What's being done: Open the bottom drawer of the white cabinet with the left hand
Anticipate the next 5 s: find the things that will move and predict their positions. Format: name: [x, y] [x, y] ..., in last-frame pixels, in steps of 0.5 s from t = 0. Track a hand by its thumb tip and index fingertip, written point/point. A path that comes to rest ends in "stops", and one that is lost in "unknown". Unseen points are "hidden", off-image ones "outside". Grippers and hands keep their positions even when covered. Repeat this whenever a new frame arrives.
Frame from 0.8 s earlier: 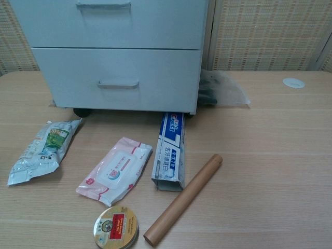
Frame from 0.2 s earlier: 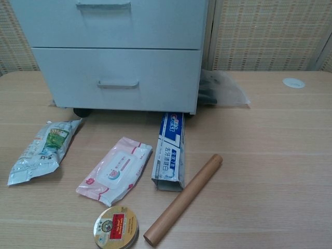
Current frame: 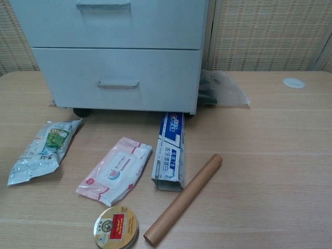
white drawer with metal handle: [120, 79] [120, 79] [120, 79] [120, 79] [120, 80] [119, 83] [115, 88] [111, 95] [108, 102] [105, 109] [104, 110]
left robot hand: outside [33, 88]/[60, 77] [63, 88]/[87, 77] [85, 89]/[108, 79] [92, 92]/[114, 83] [91, 95]/[112, 90] [81, 106]/[105, 99] [70, 118]/[98, 110] [59, 131]/[91, 122] [47, 142]/[83, 133] [10, 121]/[38, 122]

